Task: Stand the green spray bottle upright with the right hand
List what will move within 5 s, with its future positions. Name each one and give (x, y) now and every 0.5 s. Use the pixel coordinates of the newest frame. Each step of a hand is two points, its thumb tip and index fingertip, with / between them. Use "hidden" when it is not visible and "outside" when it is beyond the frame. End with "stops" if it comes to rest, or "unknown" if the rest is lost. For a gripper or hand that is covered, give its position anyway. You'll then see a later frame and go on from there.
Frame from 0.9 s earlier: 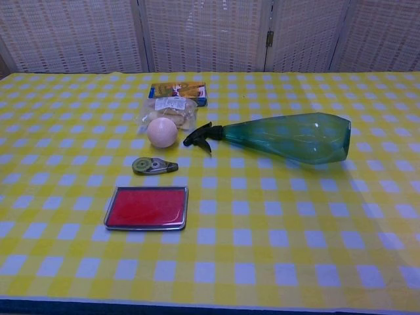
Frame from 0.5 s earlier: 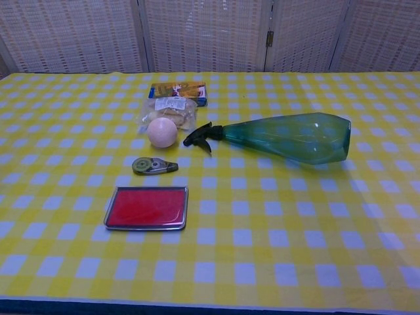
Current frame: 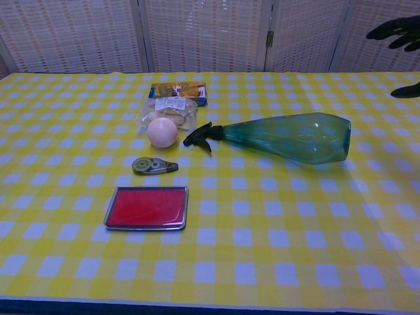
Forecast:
green spray bottle: (282, 137) (282, 137) (282, 137) (282, 137) (282, 137) (280, 139) (282, 108) (321, 95) (360, 100) (378, 110) (400, 120)
right robot hand: (392, 94)/(367, 37) (286, 122)/(268, 79) (252, 137)/(236, 101) (260, 145)/(244, 110) (262, 148)/(247, 116) (256, 148)/(249, 126) (258, 115)/(251, 87) (304, 95)/(308, 76) (348, 102)/(356, 89) (366, 114)/(368, 89) (392, 124)/(391, 93)

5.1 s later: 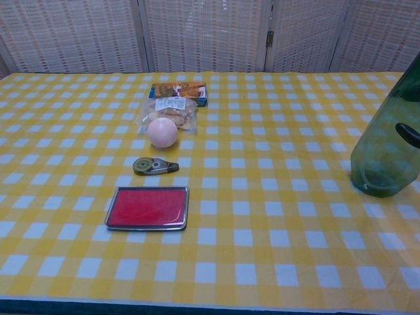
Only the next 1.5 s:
green spray bottle: (404, 123) (415, 135) (413, 130) (413, 131)

